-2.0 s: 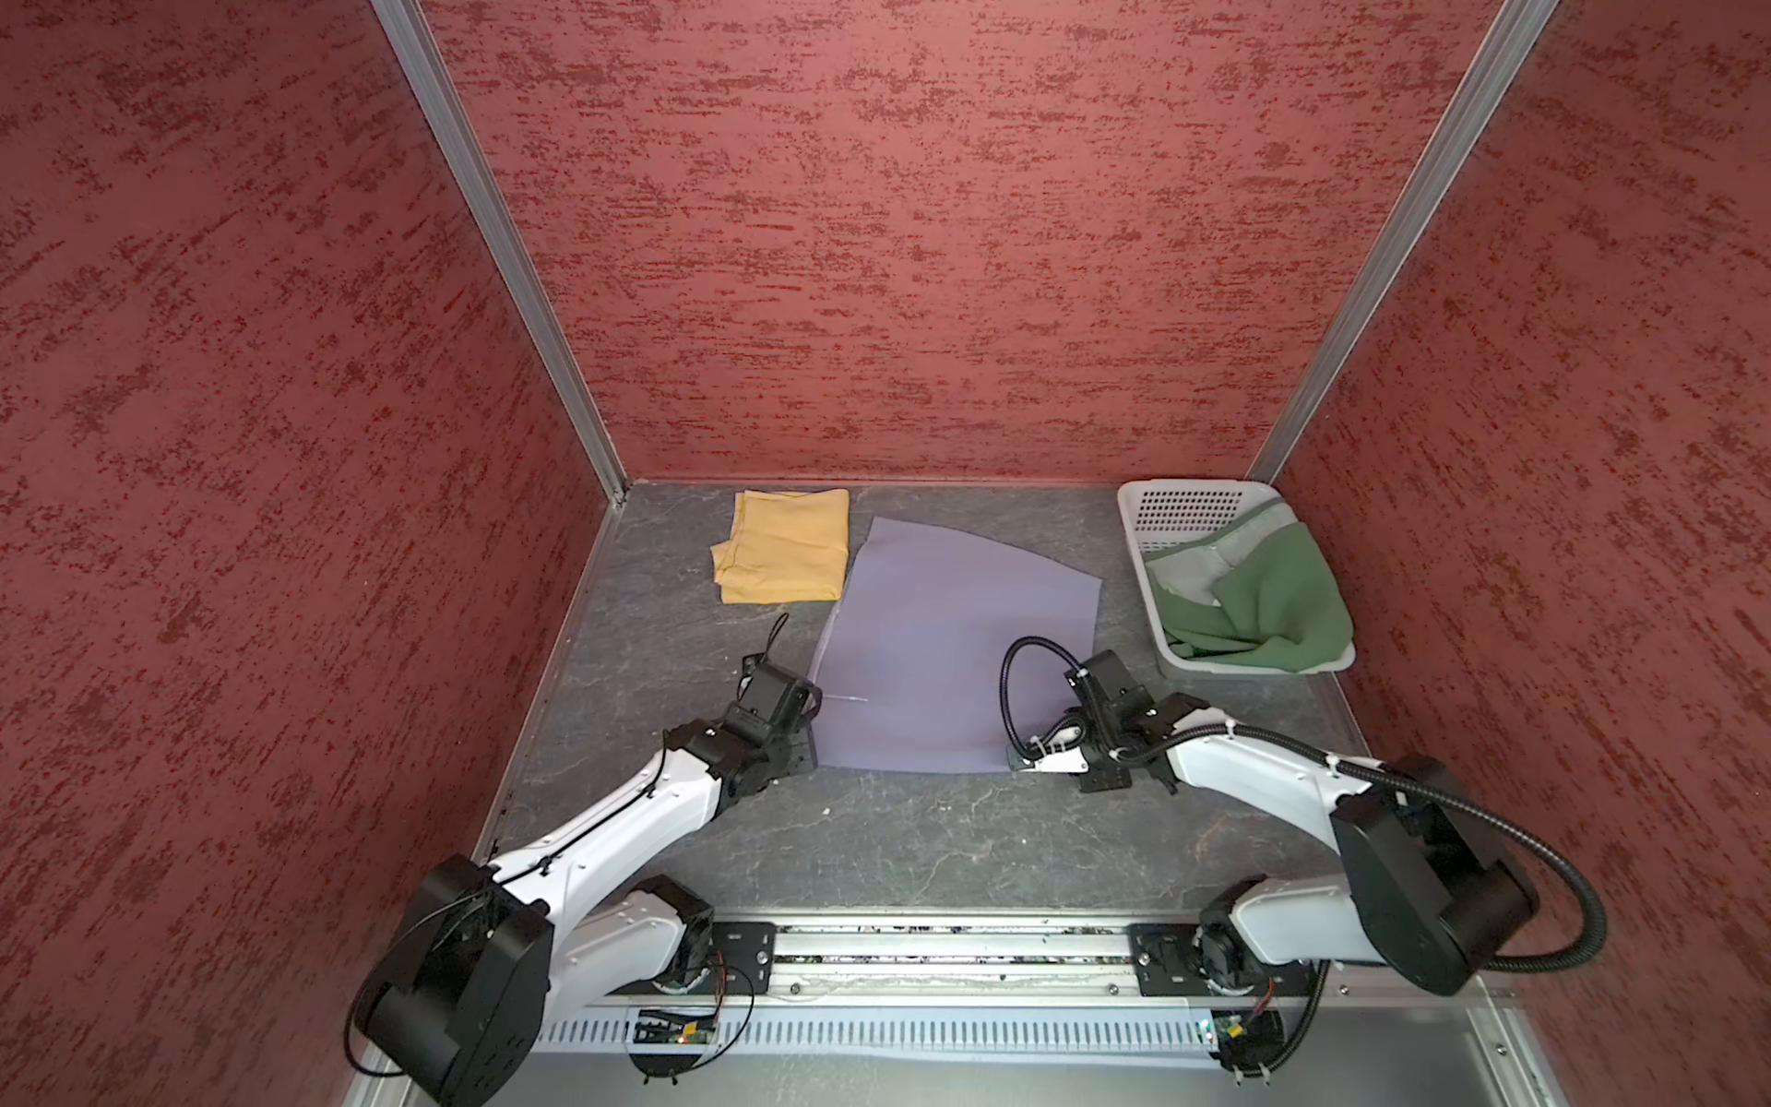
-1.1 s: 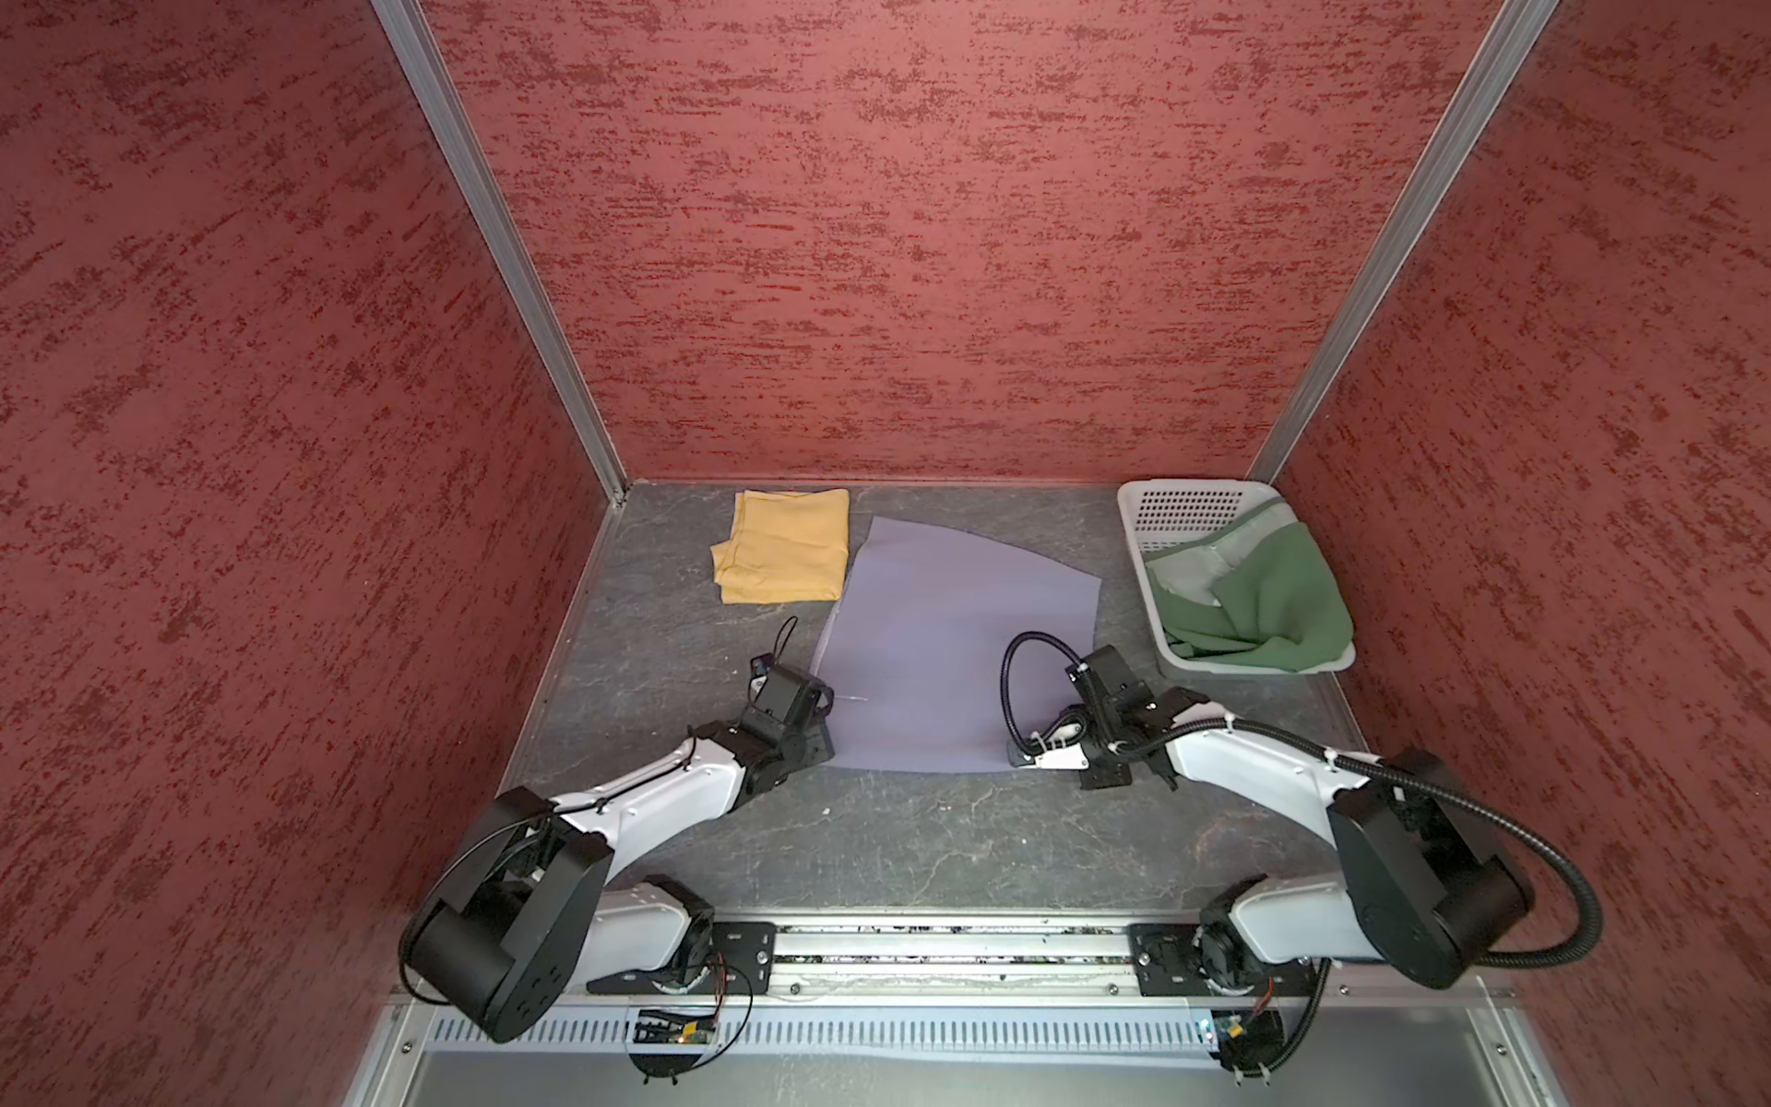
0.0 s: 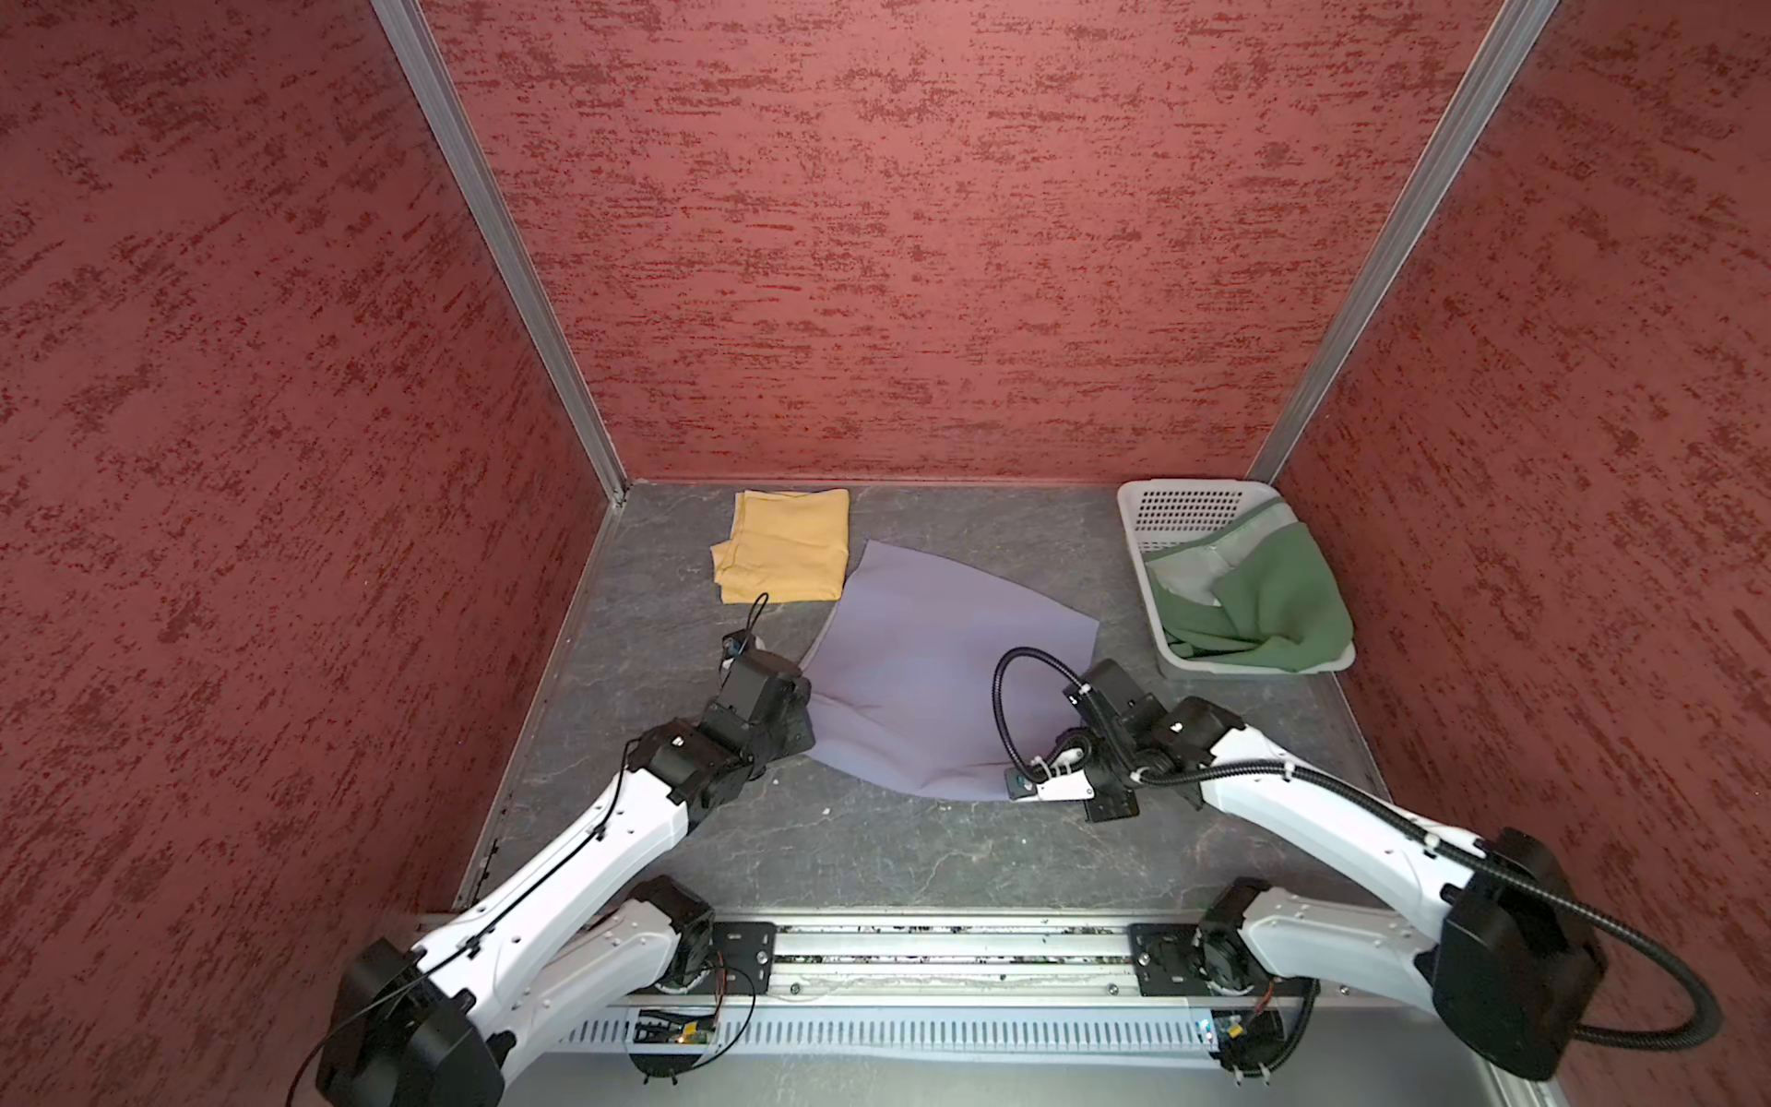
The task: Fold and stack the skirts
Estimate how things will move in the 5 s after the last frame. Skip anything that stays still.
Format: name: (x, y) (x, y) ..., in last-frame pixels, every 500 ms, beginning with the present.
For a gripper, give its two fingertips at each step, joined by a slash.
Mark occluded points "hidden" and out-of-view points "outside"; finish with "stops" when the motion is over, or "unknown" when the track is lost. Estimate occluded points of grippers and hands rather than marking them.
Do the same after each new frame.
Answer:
robot's left gripper: (790, 715)/(791, 715) (773, 691)/(774, 690) (806, 630)/(807, 630) (832, 573)/(834, 572) (850, 567)/(851, 567) (854, 570)/(867, 567) (835, 568)/(889, 558) (863, 578)/(926, 584) (874, 627)/(939, 647) (932, 651)/(987, 697) (1019, 716)/(1039, 783)
robot's right gripper: (1059, 790)/(1059, 789) (1047, 801)/(1047, 800) (1056, 739)/(1055, 738) (1067, 676)/(1067, 675) (1061, 663)/(1061, 662) (1057, 662)/(1058, 659) (1054, 664)/(1065, 617) (1058, 597)/(1117, 563) (1045, 633)/(1070, 632) (1049, 678)/(1057, 679) (1058, 680)/(1062, 680)

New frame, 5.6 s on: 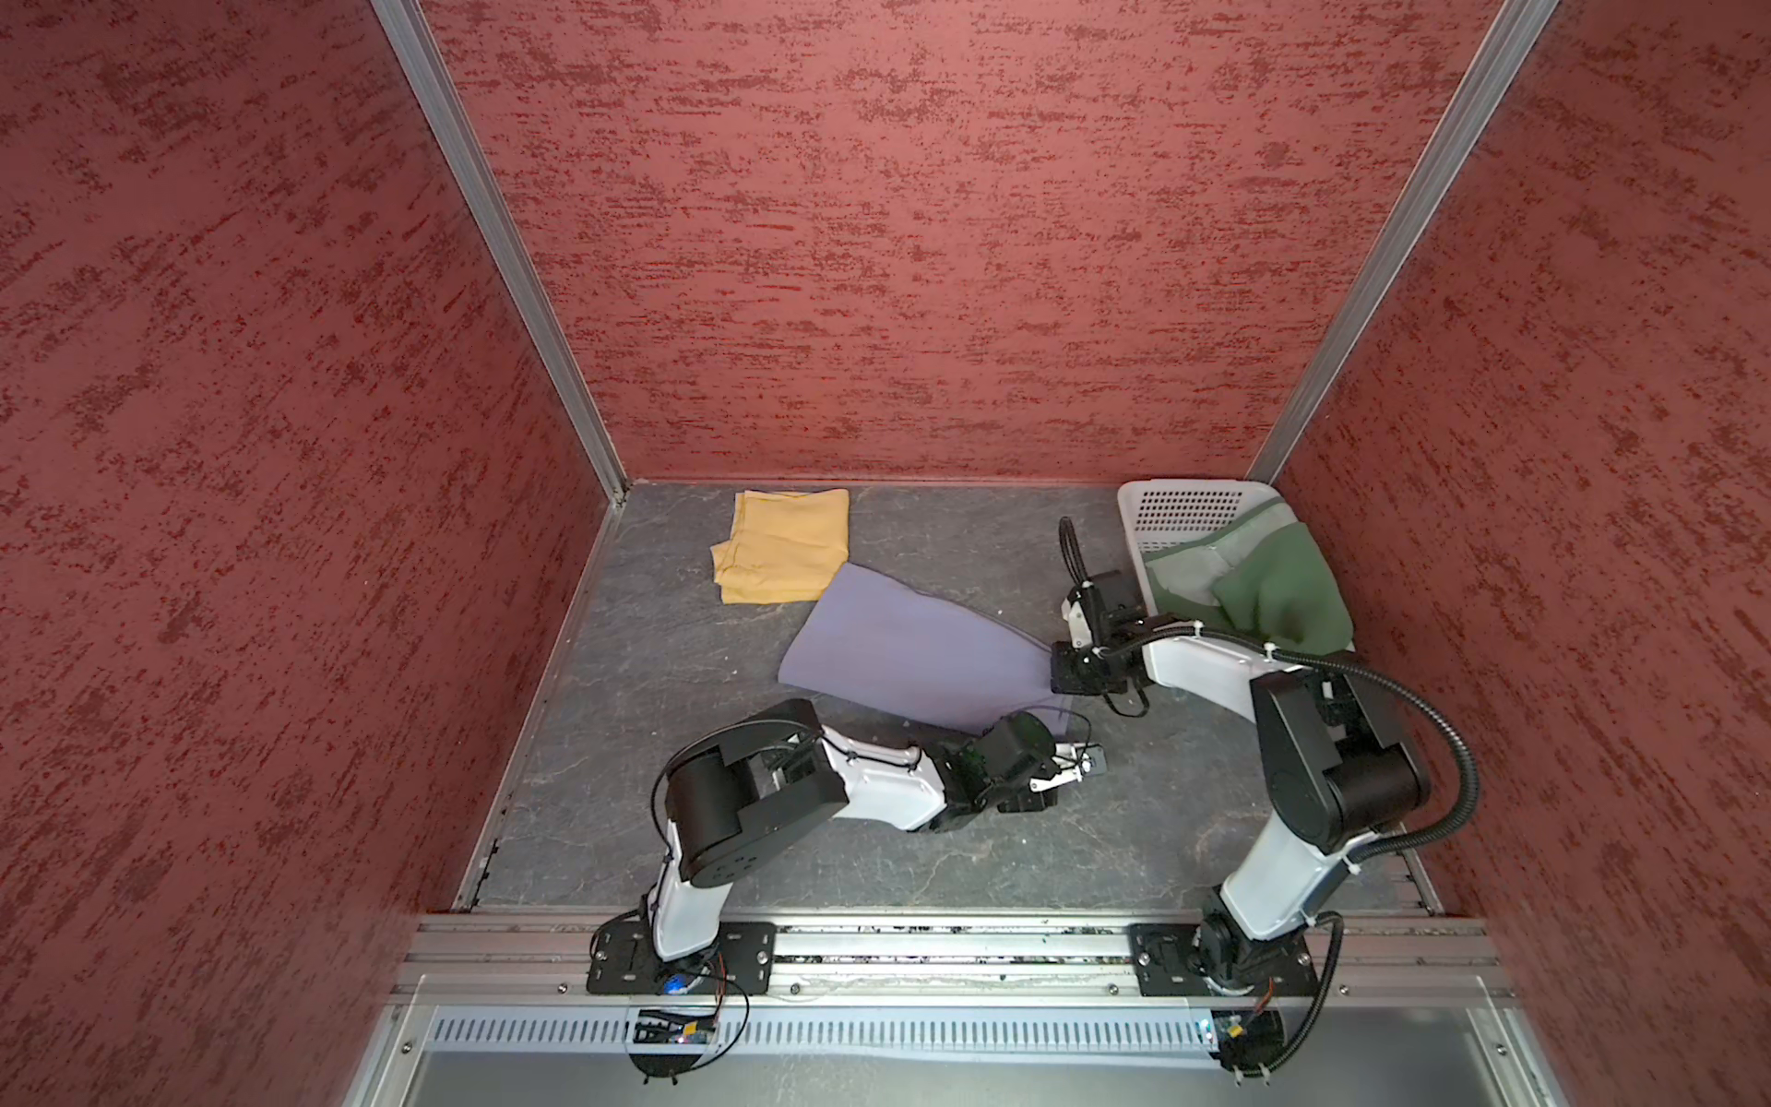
lavender skirt: (927, 659) (927, 659) (927, 659) (927, 659) (930, 660) (935, 662) (944, 666) (966, 671) (1002, 669) (1024, 664) (1024, 664)
robot's left gripper: (1045, 732)/(1054, 776) (1043, 741)/(1044, 745) (1044, 734)/(1046, 739) (1044, 712)/(1046, 716) (1045, 713)/(1046, 718) (1053, 710)/(1056, 715) (1023, 677)/(1046, 712) (973, 683)/(980, 687) (1001, 697)/(1006, 700) (967, 684)/(975, 688) (919, 684)/(928, 687)
robot's right gripper: (1059, 680)/(1060, 680) (1059, 680)/(1059, 680) (1043, 665)/(1072, 668) (1048, 653)/(1090, 668) (1045, 684)/(1083, 709) (1049, 688)/(1066, 703) (1069, 697)/(1071, 698) (1088, 671)/(1091, 672) (1119, 645)/(1122, 645) (1132, 623)/(1135, 623) (1129, 620)/(1132, 620)

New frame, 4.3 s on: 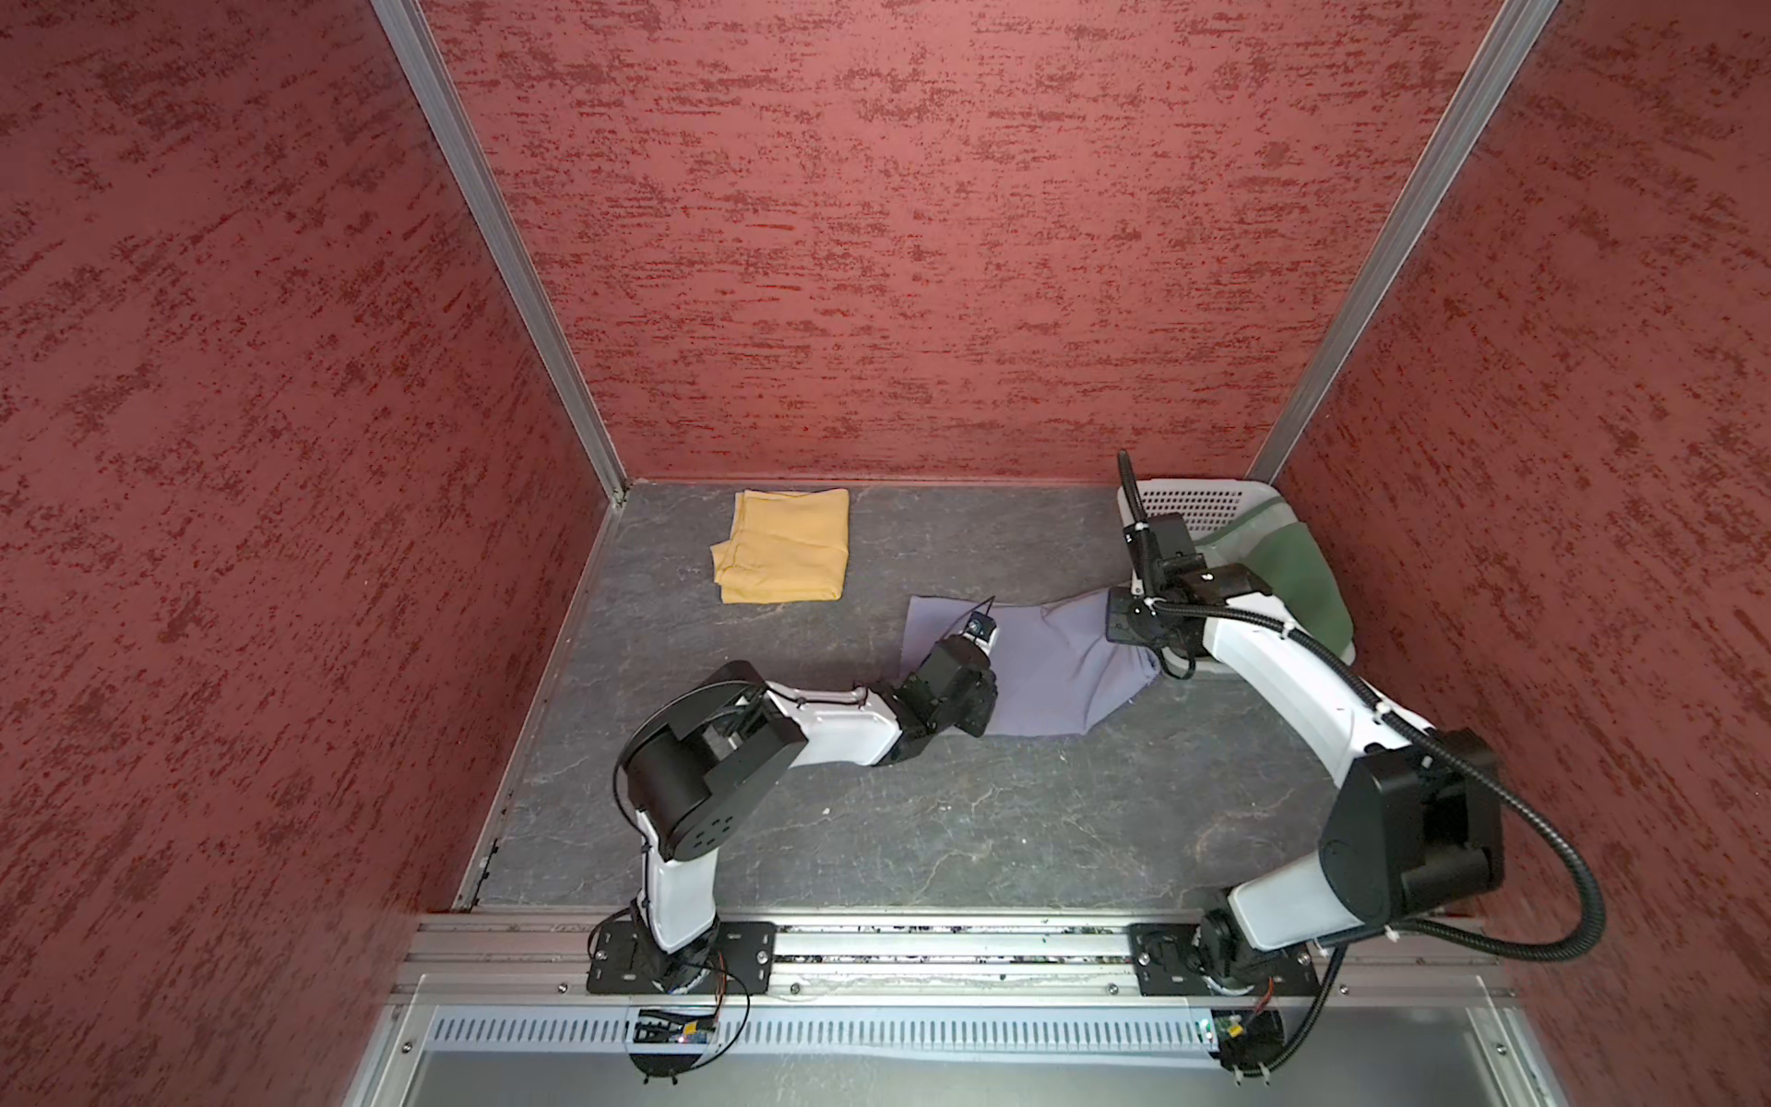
lavender skirt: (1024, 664) (1024, 664) (1024, 664) (1020, 662) (1001, 659) (987, 663) stops
robot's left gripper: (980, 683)/(986, 686) (939, 698)/(946, 701) (916, 667)/(924, 670) (928, 682)/(934, 684) (931, 682)/(938, 684) (934, 682)/(940, 684) (935, 682)/(941, 684) (933, 679)/(941, 682) (917, 667)/(925, 669) stops
robot's right gripper: (1131, 624)/(1134, 624) (1129, 621)/(1133, 621) (1128, 620)/(1131, 620) (1104, 612)/(1107, 613) (1039, 600)/(1042, 601) (980, 618)/(983, 618) (959, 638)/(961, 639) (937, 639)/(961, 645) (931, 612)/(963, 619) (952, 616)/(974, 619) (978, 693)/(984, 694)

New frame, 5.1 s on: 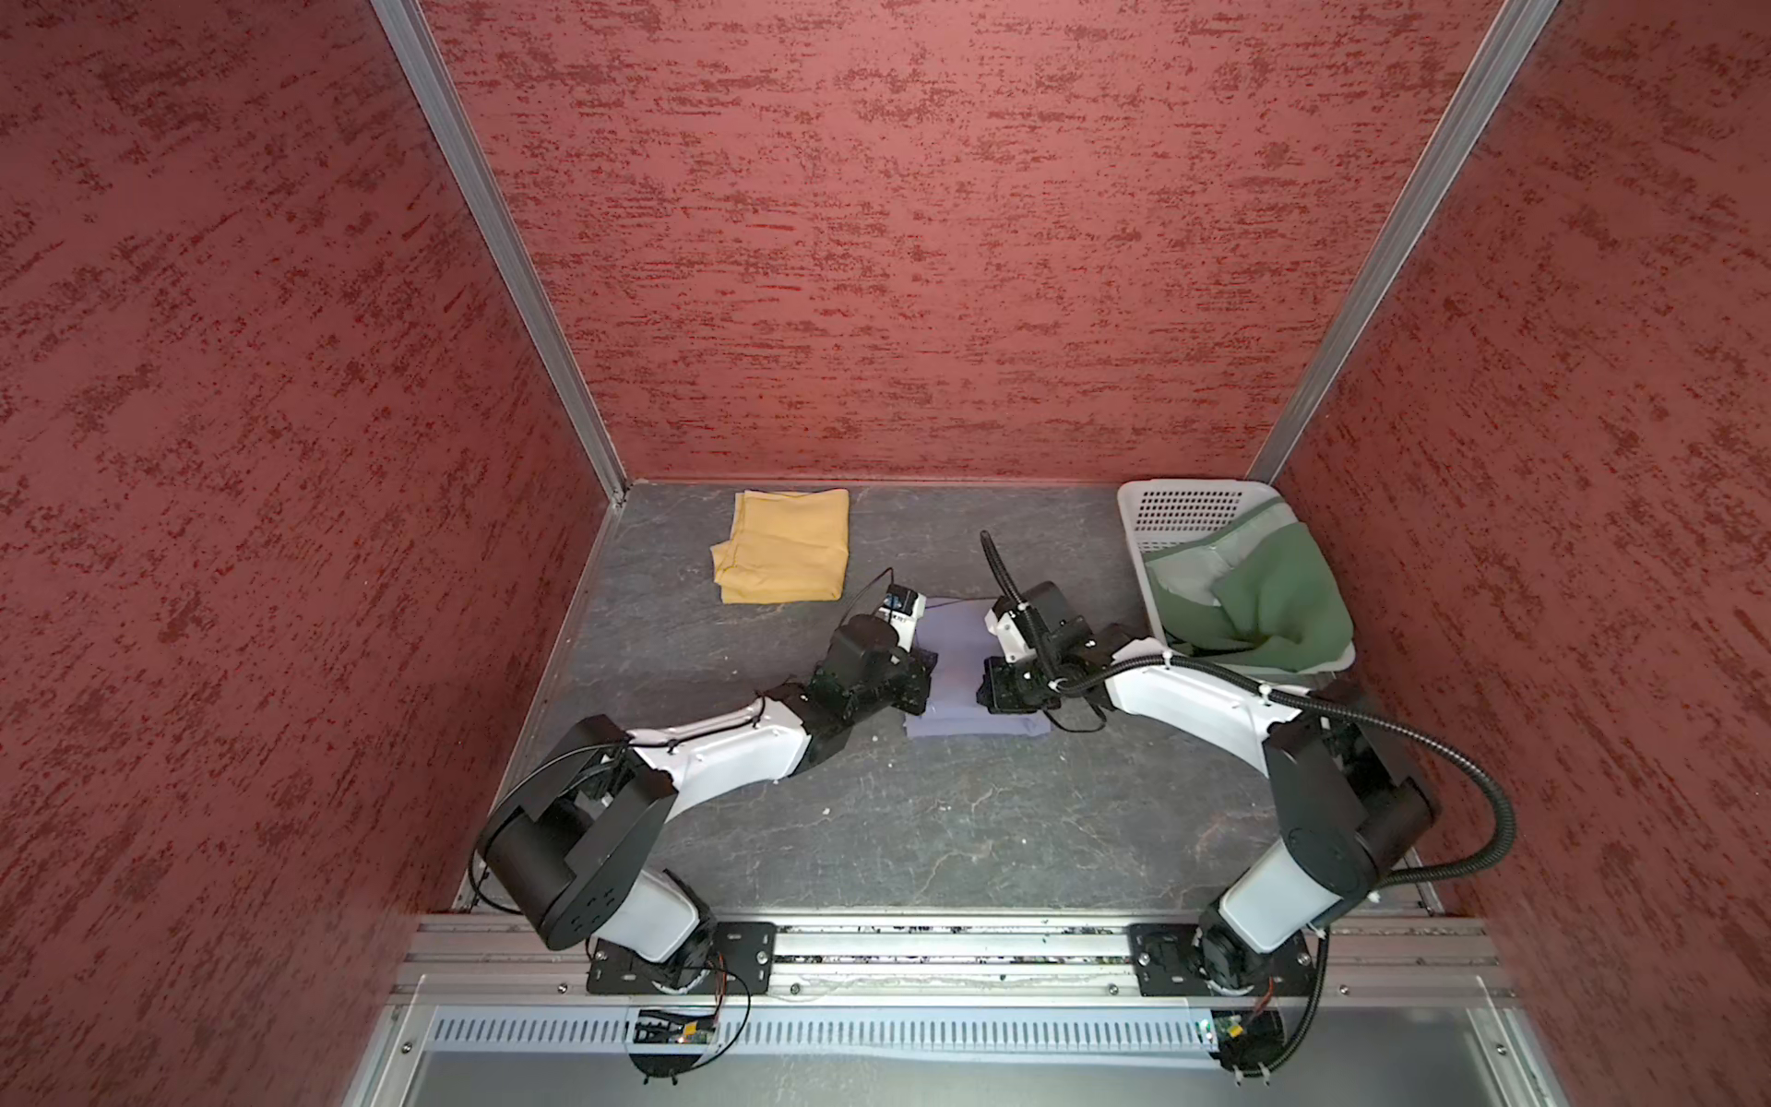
lavender skirt: (977, 667) (980, 667) (985, 673) (985, 673) (985, 673) (985, 673) (985, 673) (985, 673) (988, 670) (963, 650) (927, 592)
robot's left gripper: (926, 655)/(936, 659) (947, 683)/(958, 685) (939, 716)/(949, 717) (923, 718)/(953, 720) (871, 682)/(928, 674) (898, 690)/(952, 681) (926, 685)/(970, 672) (948, 683)/(973, 673) (957, 679)/(961, 677) (931, 651)/(936, 650) (921, 579)/(925, 579)
robot's right gripper: (979, 697)/(985, 697) (1008, 680)/(1011, 680) (1035, 724)/(1036, 724) (1028, 715)/(1047, 716) (1016, 674)/(1055, 677) (1020, 683)/(1059, 686) (1014, 698)/(1049, 702) (1009, 693)/(1041, 697) (1007, 690)/(1038, 695) (1032, 650)/(1072, 657) (1049, 648)/(1090, 655)

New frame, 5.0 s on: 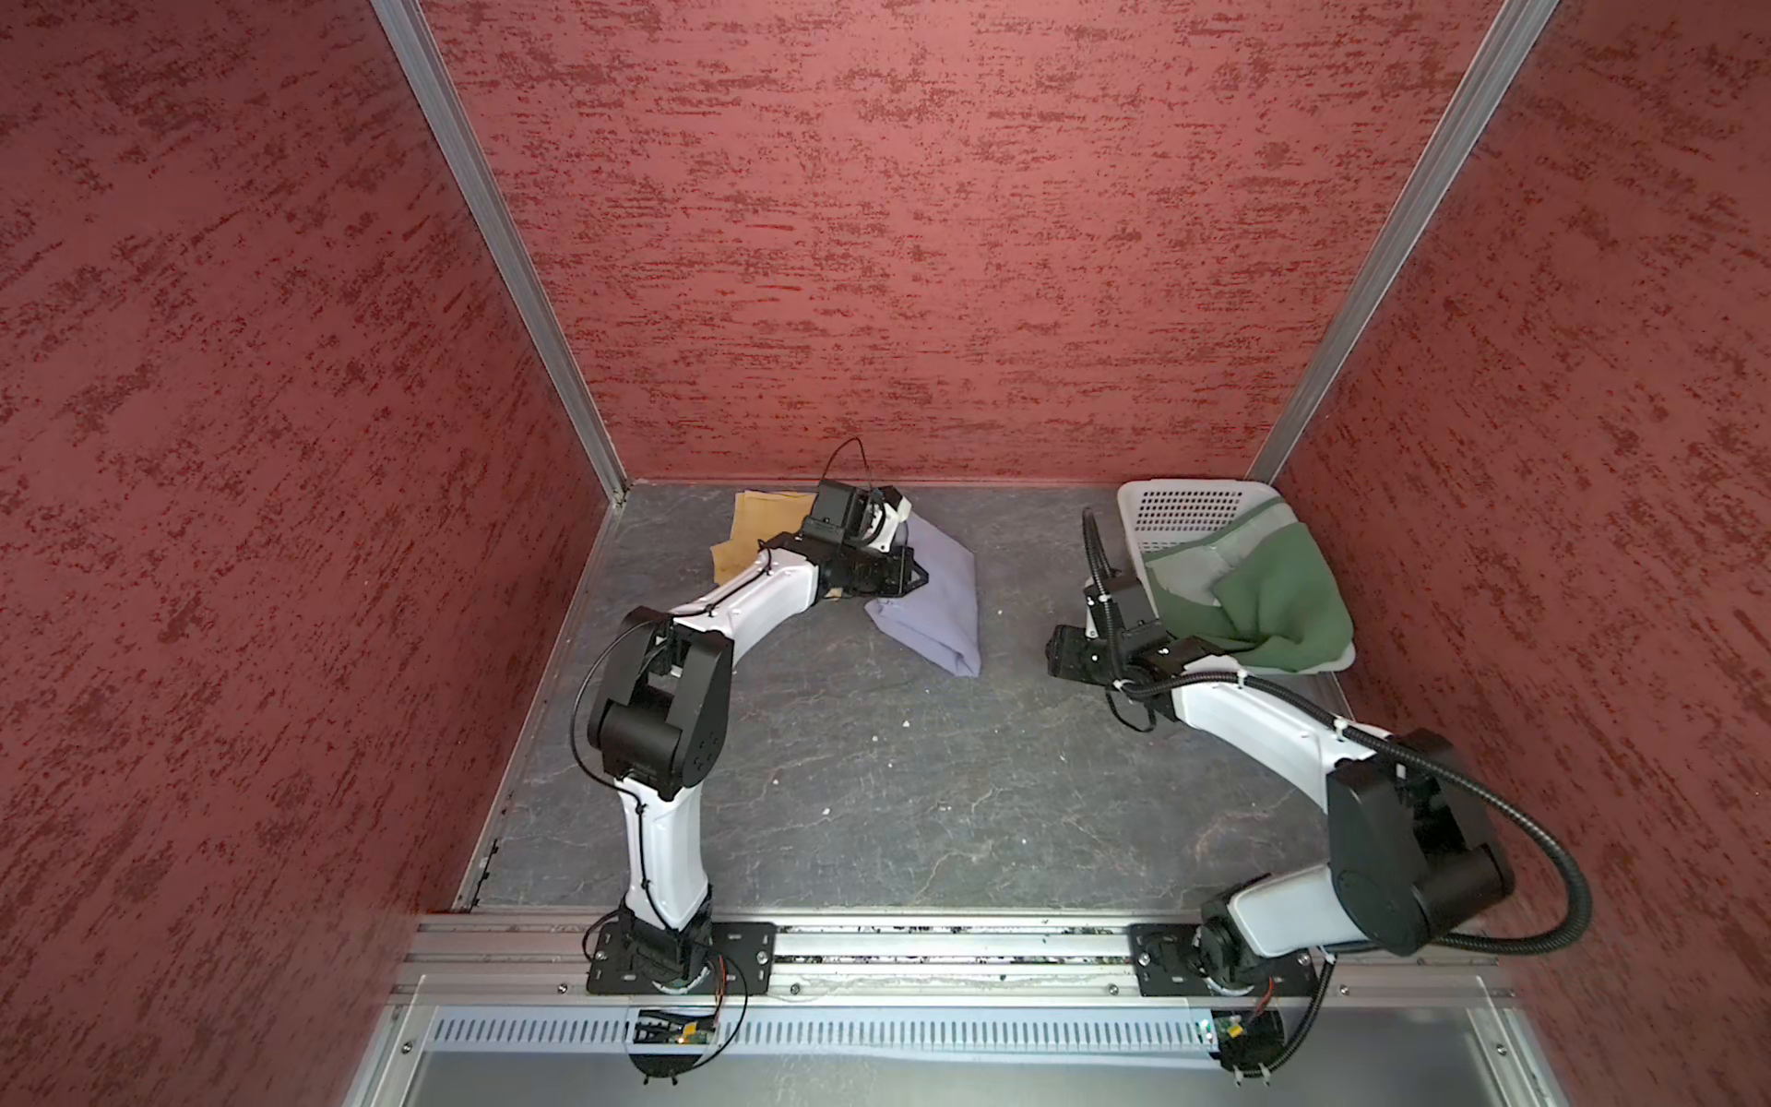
lavender skirt: (927, 592) (889, 540) (831, 508) (808, 516) (796, 520) (793, 528) (788, 537) stops
robot's left gripper: (921, 578)/(925, 578) (890, 519)/(894, 519) (824, 484)/(828, 485) (807, 493)/(811, 494) (790, 498)/(793, 498) (774, 509)/(789, 508) (739, 519)/(785, 505) (708, 488)/(764, 475) (812, 525)/(873, 535) (952, 619)/(1007, 657) (948, 639)/(1005, 672)
robot's right gripper: (1049, 648)/(1090, 655) (1041, 665)/(1079, 671) (1032, 663)/(1070, 670) (1029, 662)/(1067, 669) (1028, 658)/(1065, 665) (1025, 654)/(1062, 661) (1025, 655)/(1062, 661) (1027, 646)/(1066, 652) (1040, 597)/(1082, 601) (1103, 557)/(1153, 566) (1181, 559)/(1244, 581)

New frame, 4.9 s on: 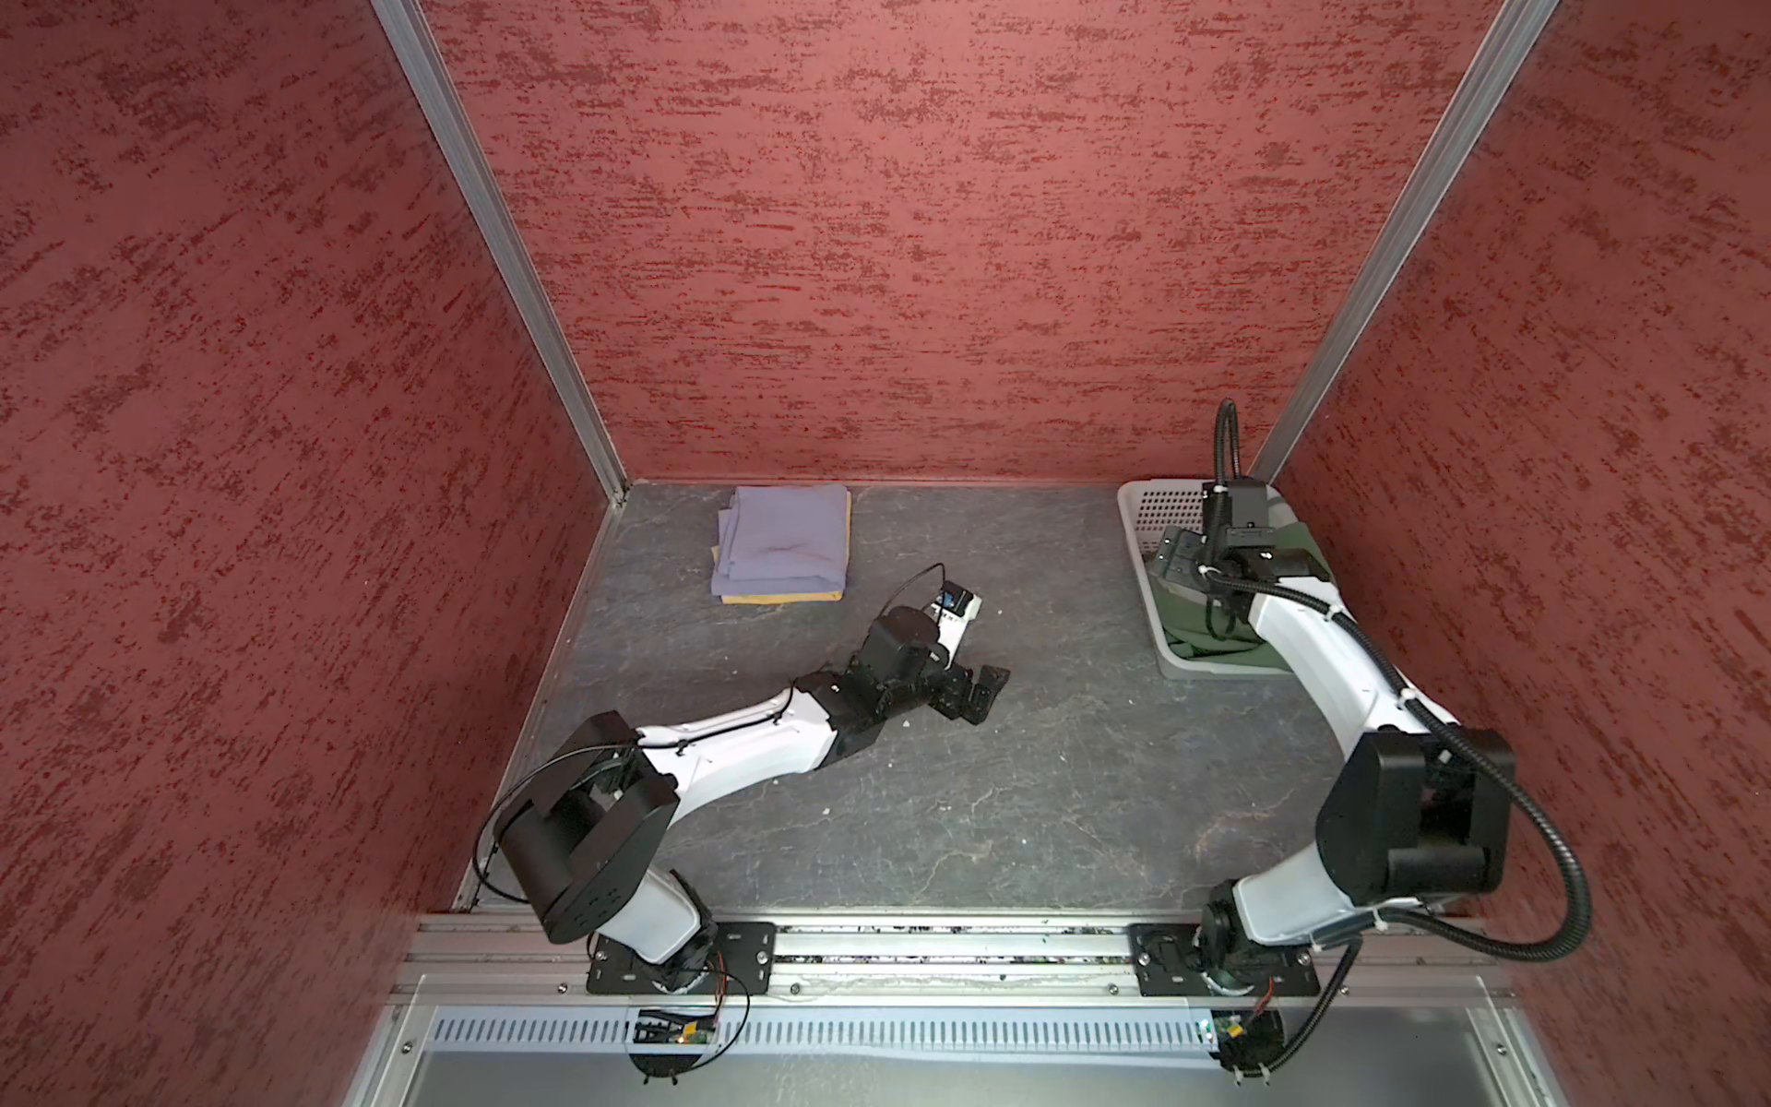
green skirt: (1245, 592) (1243, 595) (1240, 595) (1237, 595) (1231, 588) (1201, 570) (1146, 548) (1053, 612) (1002, 684) stops
robot's left gripper: (951, 642)/(1008, 676) (931, 621)/(992, 649) (910, 622)/(971, 645) (902, 624)/(963, 645) (898, 622)/(959, 642) (898, 622)/(959, 642) (899, 621)/(960, 641) (884, 619)/(946, 641) (885, 634)/(946, 654) (886, 657)/(945, 690) (908, 693)/(955, 740)
robot's right gripper: (1171, 553)/(1233, 573) (1209, 572)/(1273, 597) (1248, 614)/(1317, 639) (1251, 637)/(1267, 644) (1263, 588)/(1265, 588) (1278, 475)/(1280, 475) (1151, 460)/(1153, 460) (1034, 548)/(1035, 548) (1002, 607)/(1016, 607) (1004, 600)/(1044, 596) (1060, 619)/(1104, 610)

